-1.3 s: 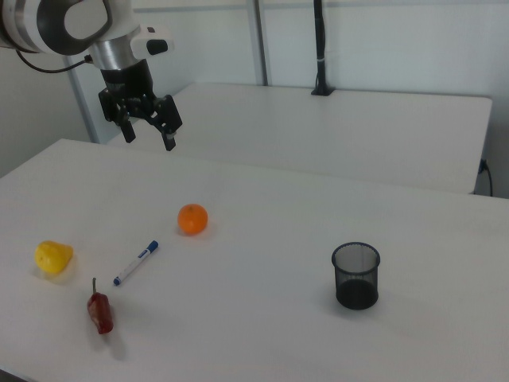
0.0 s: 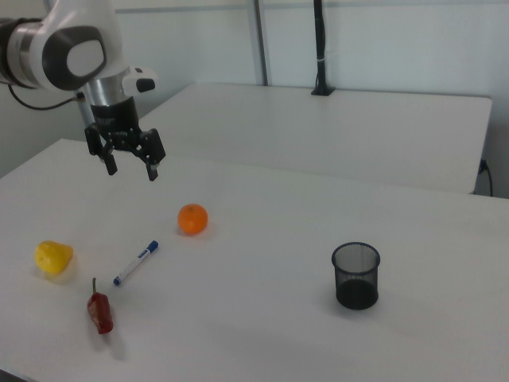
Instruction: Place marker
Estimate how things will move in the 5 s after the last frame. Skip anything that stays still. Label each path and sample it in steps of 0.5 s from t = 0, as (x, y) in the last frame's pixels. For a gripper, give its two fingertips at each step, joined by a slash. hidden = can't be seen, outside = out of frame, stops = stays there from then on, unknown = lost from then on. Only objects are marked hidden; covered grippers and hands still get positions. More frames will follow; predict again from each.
blue and white marker: (136, 263) (136, 263) (136, 263) (136, 263) (136, 263) (138, 248) (140, 232) (141, 217) (141, 201) (144, 186) (209, 192)
gripper: (154, 179)/(117, 174) (152, 205)/(118, 200) (155, 229)/(124, 223) (162, 247)/(135, 242) (162, 256)/(143, 253) (157, 255)/(151, 254) (159, 243)/(154, 242) (159, 200)/(153, 198) (158, 176)/(152, 174) (166, 175)/(159, 173) (210, 168)/(204, 166)

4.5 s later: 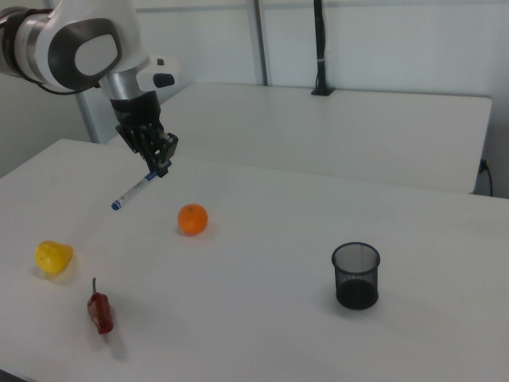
blue and white marker: (142, 185) (207, 192) (272, 199) (322, 208) (366, 219) (365, 239) (362, 255) (360, 269) stops
gripper: (165, 175)/(159, 172) (208, 169)/(201, 166) (290, 176)/(284, 172) (356, 197)/(350, 194) (383, 199)/(376, 196) (382, 218)/(376, 215) (383, 235)/(368, 226) (387, 232)/(356, 213) (360, 205)/(329, 183) (285, 158)/(262, 132) (196, 140)/(173, 119)

